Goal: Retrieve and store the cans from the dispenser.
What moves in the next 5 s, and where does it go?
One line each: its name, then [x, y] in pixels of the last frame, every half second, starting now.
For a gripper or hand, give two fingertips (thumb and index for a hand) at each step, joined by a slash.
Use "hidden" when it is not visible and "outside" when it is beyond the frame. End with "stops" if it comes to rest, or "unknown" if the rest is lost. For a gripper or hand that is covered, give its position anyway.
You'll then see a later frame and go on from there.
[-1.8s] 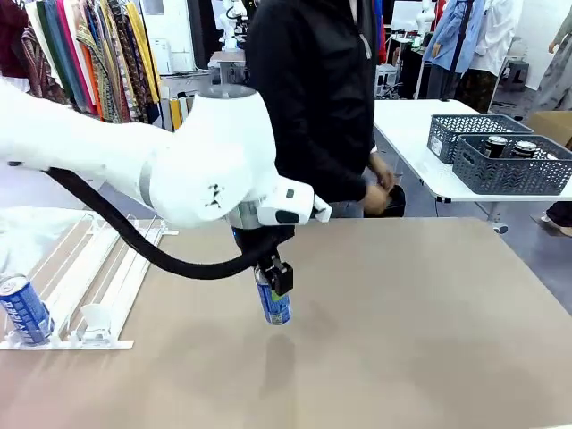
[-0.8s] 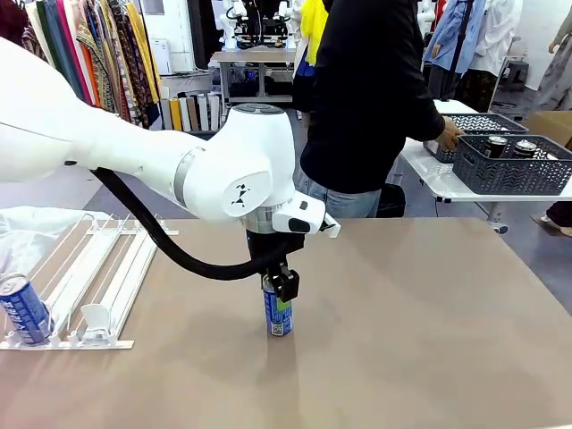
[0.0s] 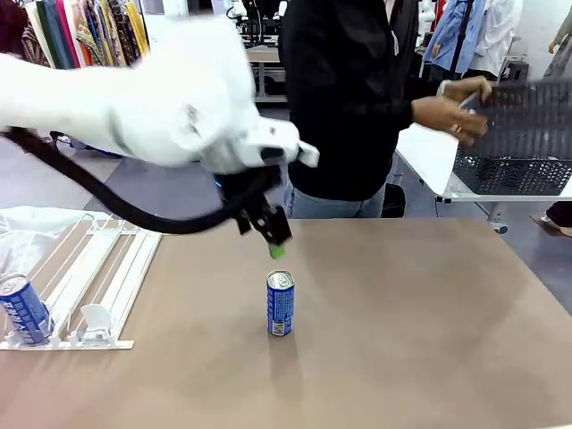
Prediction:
blue drink can: [280, 303] [280, 303] [280, 303] [280, 303] [280, 303] [280, 303] [280, 303] [280, 303] [319, 281] [419, 225] [467, 219]
gray plastic basket: [523, 122] [467, 249] [483, 270] stops
hand on the left: [484, 117]/[486, 130] [403, 196]/[403, 221] [401, 202]/[402, 230] [356, 199]/[358, 227] [299, 212]/[296, 231] [258, 228]/[248, 240] [276, 249]/[252, 270] [295, 271]/[256, 301] [338, 264]/[306, 298] [424, 205]/[429, 237] [467, 199]/[487, 224]
hand on the right: [471, 96]/[485, 98] [459, 198]/[482, 197] [470, 204]/[487, 208] [443, 194]/[451, 208] [395, 209]/[402, 221] [358, 221]/[366, 230] [367, 220]/[374, 229] [376, 219]/[383, 228] [385, 218]/[392, 227] [395, 215]/[401, 225] outside
robot's left gripper: [276, 254]/[248, 231] [94, 191]/[77, 198] outside outside outside outside outside outside [37, 271]/outside [45, 291]/outside [44, 303]/outside

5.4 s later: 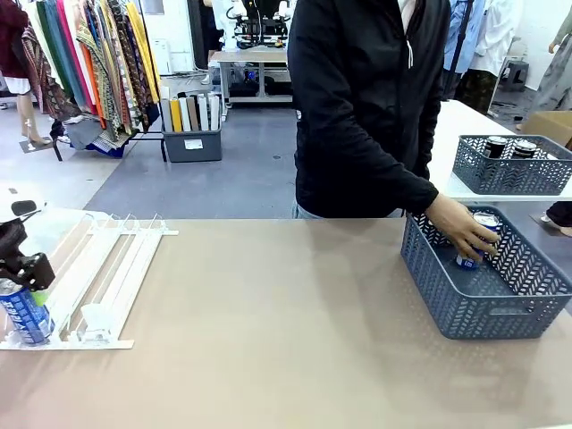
blue drink can: [25, 309] [24, 310] [14, 291] hidden hidden [9, 227] [168, 253] [261, 287] [274, 300] [278, 300] [280, 302]
hand on the left: [478, 223]/[499, 239] [413, 205]/[417, 223] [330, 205]/[324, 222] [259, 223]/[252, 236] [252, 226]/[246, 238] [248, 228]/[241, 240] [258, 227]/[251, 240] outside outside outside outside
hand on the right: outside outside [378, 219]/[385, 229] [359, 218]/[367, 230] [359, 219]/[366, 230] [359, 219]/[366, 231] [362, 218]/[369, 230] [369, 219]/[376, 230] [383, 219]/[390, 230] [389, 220]/[396, 231] [380, 221]/[386, 231]
robot's left gripper: [41, 303]/outside [34, 307]/[4, 306] [28, 295]/outside outside outside outside [210, 250]/[183, 241] [278, 292]/[258, 276] [282, 309]/[264, 293] [287, 303]/[266, 289] [303, 291]/[265, 271]

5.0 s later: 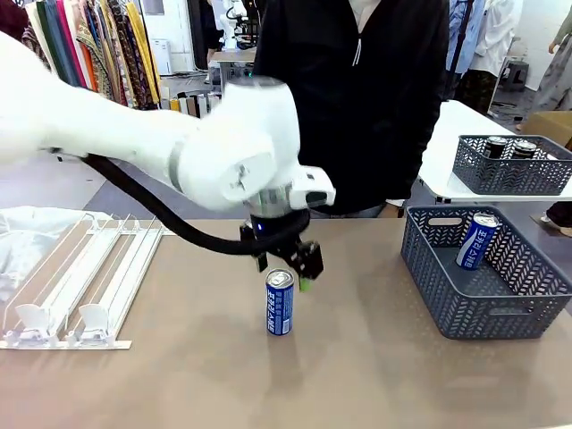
blue drink can: [280, 302] [280, 302] [280, 302] [407, 237] [462, 260] stops
hand on the left: outside [308, 220]/[296, 226] [299, 282]/[273, 299] [408, 207]/[404, 228] [470, 234]/[485, 248] [436, 209]/[429, 220] [324, 221]/[317, 233] [252, 229]/[246, 241] [263, 223]/[256, 235] [333, 205]/[327, 218] [418, 215]/[413, 248]
hand on the right: [380, 221]/[386, 231] [375, 219]/[382, 230] [376, 217]/[383, 227] outside [382, 216]/[390, 224] [381, 215]/[388, 224] [367, 217]/[375, 228] [361, 218]/[369, 229] [382, 214]/[392, 223] [449, 203]/[463, 202] [467, 214]/[484, 208]
robot's left gripper: [303, 291]/[265, 271] [196, 200]/[159, 205] outside outside outside stops

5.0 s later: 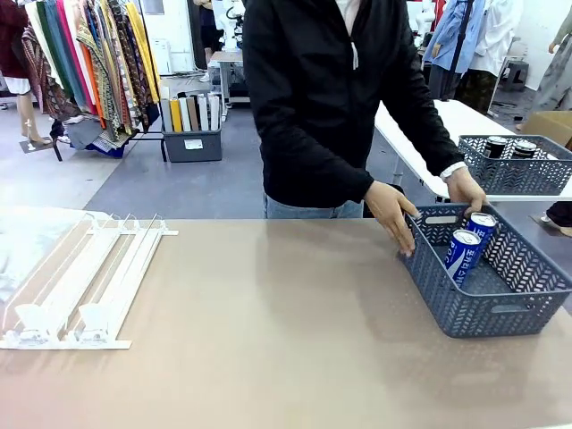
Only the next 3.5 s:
blue drink can: [475, 240] [468, 176] [463, 110] hidden hidden hidden [453, 134] [453, 134]
blue drink can: [459, 258] [467, 189] [481, 116] [464, 117] [454, 138] [464, 138] [474, 138] [476, 138]
gray plastic basket: [483, 270] [485, 195] [486, 119] [467, 118] [458, 138] [467, 139] [476, 139] [478, 139]
hand on the left: [418, 215]/[413, 248] [435, 168]/[435, 188] [470, 111]/[471, 123] [470, 116]/[464, 129] [421, 154]/[412, 168] [359, 184]/[351, 198] [297, 215]/[291, 227] [250, 227]/[243, 240]
hand on the right: [467, 214]/[484, 208] [449, 155]/[460, 147] [433, 102]/[443, 94] outside outside outside [369, 213]/[375, 220] [360, 217]/[367, 227]

